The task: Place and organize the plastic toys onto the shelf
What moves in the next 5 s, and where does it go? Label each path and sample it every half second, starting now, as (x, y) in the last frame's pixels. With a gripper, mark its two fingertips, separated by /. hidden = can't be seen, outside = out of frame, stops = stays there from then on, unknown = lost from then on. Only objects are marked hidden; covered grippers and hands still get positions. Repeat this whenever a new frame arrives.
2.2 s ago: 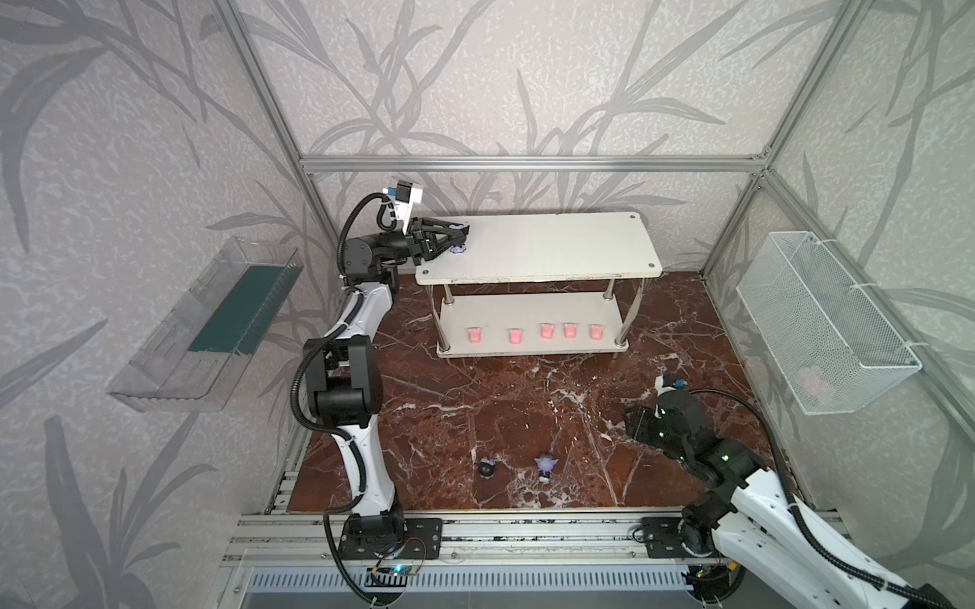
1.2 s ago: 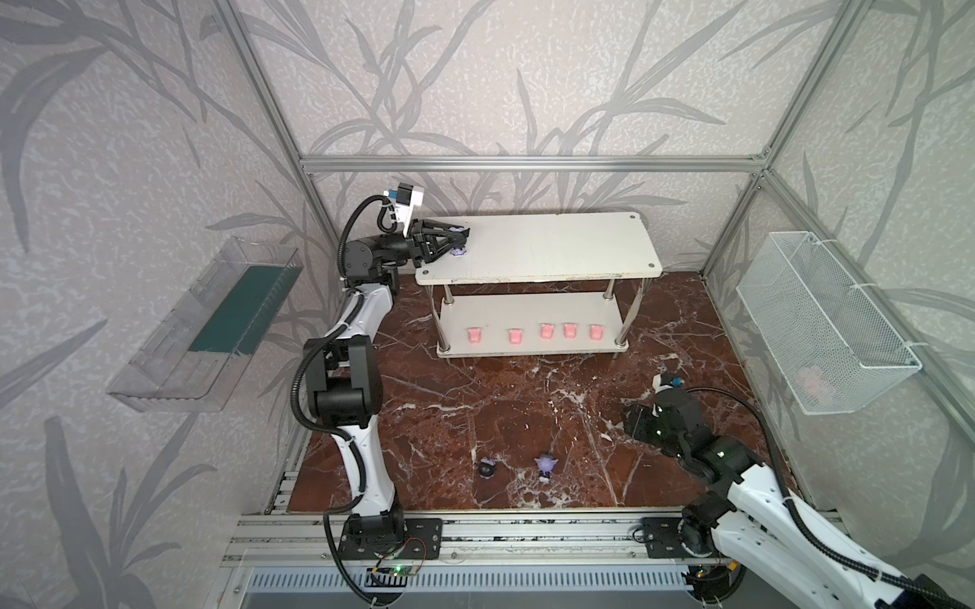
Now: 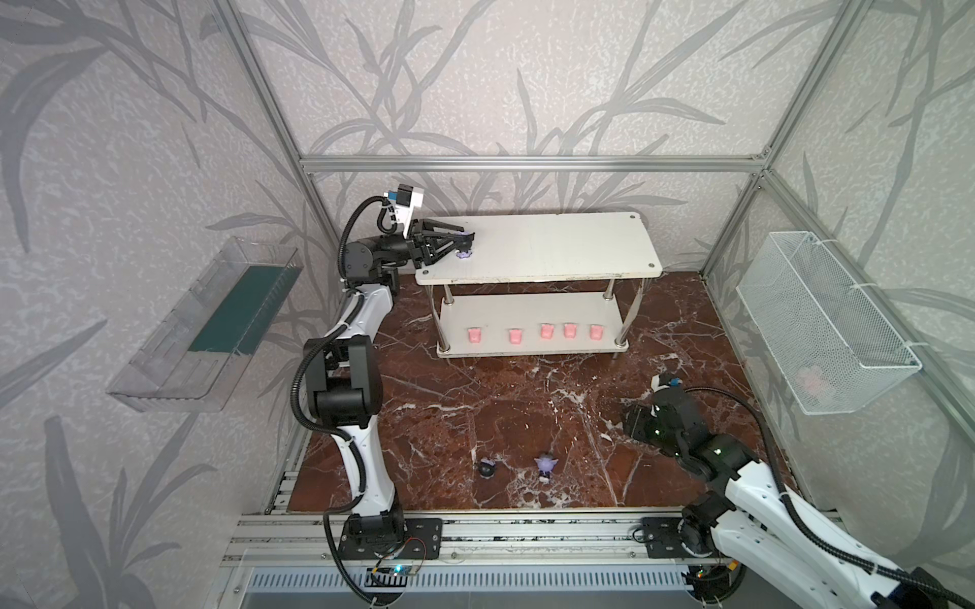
robot's left gripper: (463, 231)/(463, 239) (456, 227)/(456, 236) (449, 203)/(449, 215) (443, 177)/(443, 194) (425, 163)/(434, 173) (390, 246)/(419, 256) (400, 348)/(425, 350) (407, 371)/(429, 368) (407, 366)/(429, 363) stops
robot's right gripper: (622, 412)/(642, 419) (620, 411)/(639, 418) (618, 410)/(637, 417) (616, 409)/(634, 415) (615, 406)/(634, 412) (611, 407)/(630, 412) (584, 433)/(604, 428) (543, 468)/(566, 452) (539, 469)/(561, 455) (539, 467)/(554, 458) (544, 461)/(556, 454)

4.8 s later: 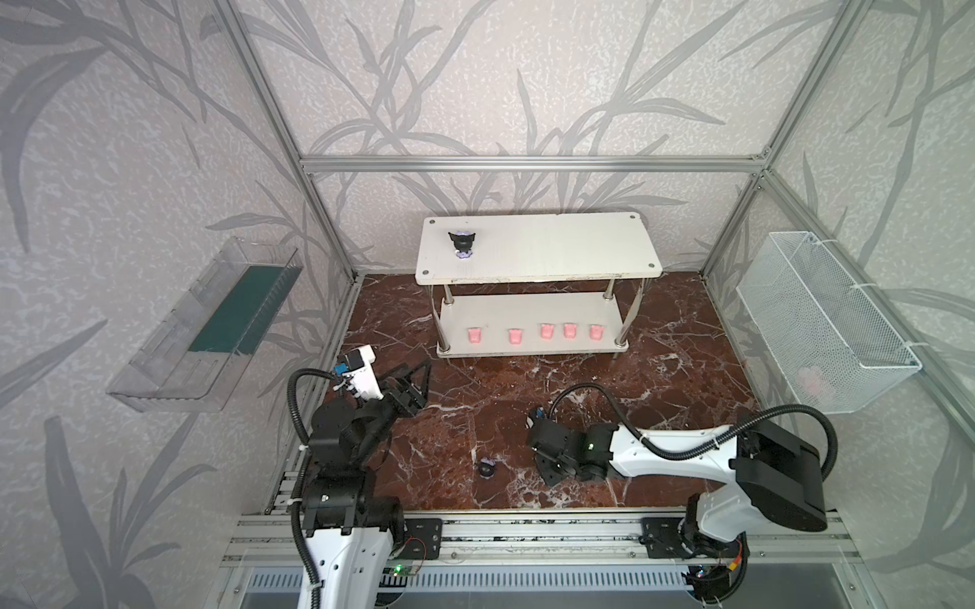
lavender figurine: hidden hidden hidden (580, 316) (562, 273) (558, 252) (553, 250) (547, 252) (540, 254) stops
robot's right gripper: (539, 465)/(552, 457) (553, 441)/(565, 434) (556, 399)/(566, 394) (571, 314)/(581, 309) (553, 267)/(562, 261) (549, 252)/(557, 249) (542, 247)/(549, 245) (535, 249)/(542, 247) stops

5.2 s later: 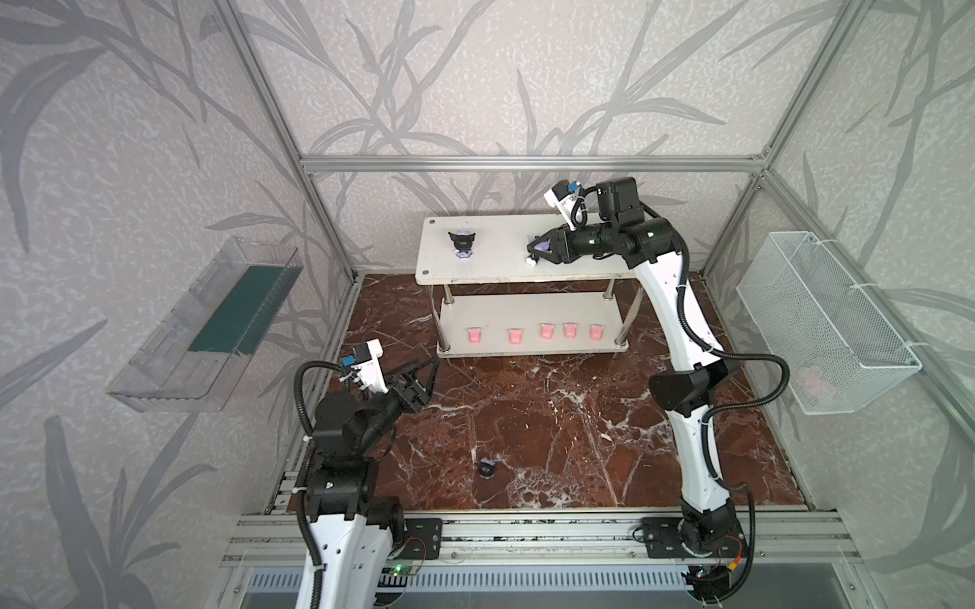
robot's right gripper: (528, 247)/(537, 243) (530, 245)/(536, 242) (525, 255)/(532, 249) (530, 252)/(540, 244) (544, 245)/(556, 238) (547, 244)/(559, 236) (547, 245)/(560, 237) (546, 247)/(559, 240) (547, 246)/(560, 238) (545, 247)/(558, 239) (572, 260)/(585, 247)

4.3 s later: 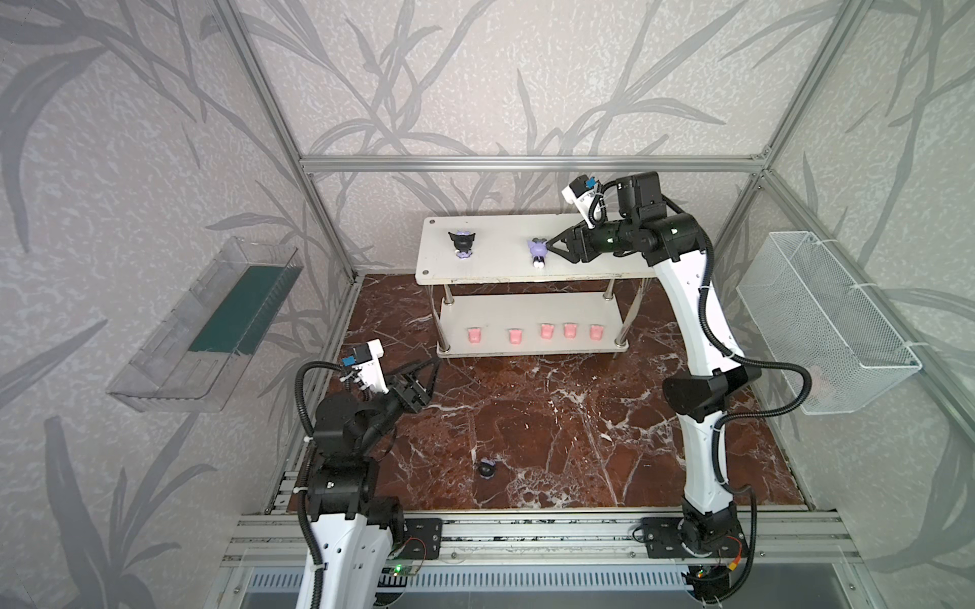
robot's left gripper: (422, 361)/(439, 359) (419, 361)/(443, 359) (435, 382)/(465, 383) (450, 408)/(485, 410) (403, 407)/(441, 395) (381, 410)/(418, 394) (378, 411)/(416, 395) (381, 410)/(419, 395) stops
robot's right gripper: (547, 245)/(560, 238) (553, 253)/(565, 244) (591, 339)/(606, 317) (557, 459)/(569, 436) (497, 479)/(515, 455) (473, 485)/(496, 461) (478, 482)/(497, 463) (485, 480)/(502, 463) (476, 478)/(491, 462) (476, 476)/(490, 462) (480, 471)/(491, 460)

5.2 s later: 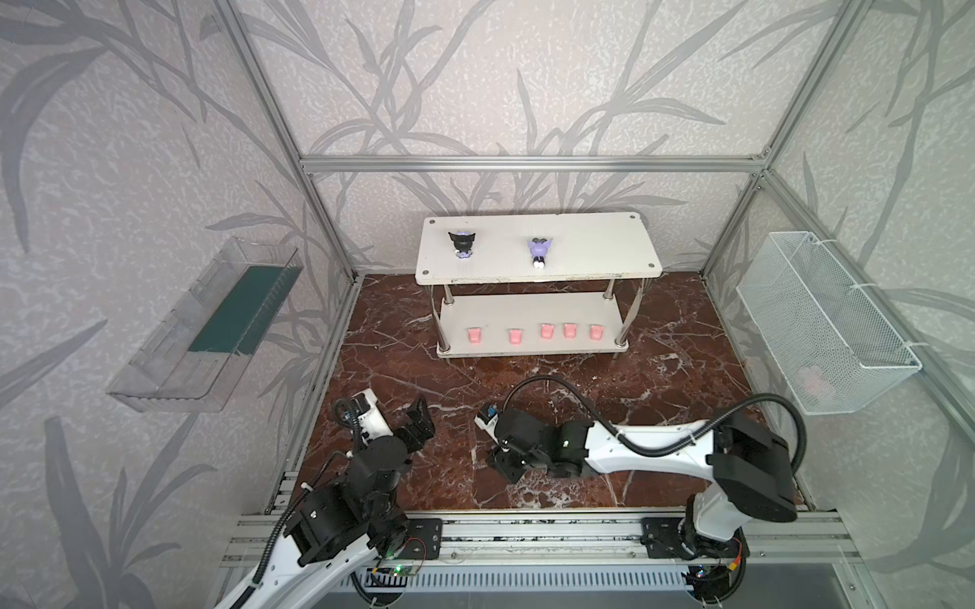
black and purple figurine: (497, 458) (534, 389) (572, 319) (603, 263) (611, 260) (609, 257) (607, 253) (606, 253) (608, 248) stops
robot's left gripper: (386, 411)/(424, 397) (397, 408)/(435, 396) (411, 407)/(449, 397) (420, 411)/(456, 402) (424, 410)/(459, 400) stops
robot's right gripper: (488, 460)/(498, 449) (546, 352)/(555, 341) (585, 288)/(594, 277) (594, 267)/(603, 259) (601, 263)/(611, 256) (601, 261)/(610, 254) (598, 256)/(608, 249) (597, 257)/(609, 249) (597, 257)/(611, 248) (598, 261)/(615, 251) (606, 258)/(623, 249)

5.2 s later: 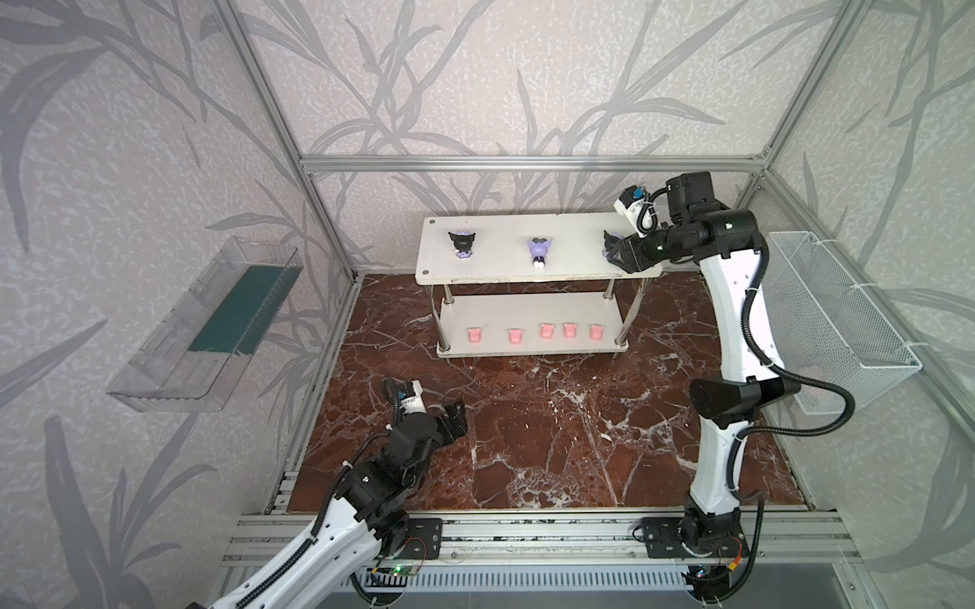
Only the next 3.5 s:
robot's left gripper: (428, 414)/(462, 402) (429, 412)/(462, 401) (428, 412)/(462, 401) (395, 394)/(433, 379) (364, 386)/(406, 372) (364, 376)/(403, 364) (373, 357)/(411, 348) (374, 358)/(411, 348)
robot's right gripper: (608, 258)/(626, 249) (615, 255)/(633, 247) (616, 263)/(633, 254) (650, 318)/(673, 309) (640, 343)/(662, 339) (639, 346)/(663, 344) (639, 349)/(663, 347) (633, 357)/(664, 356)

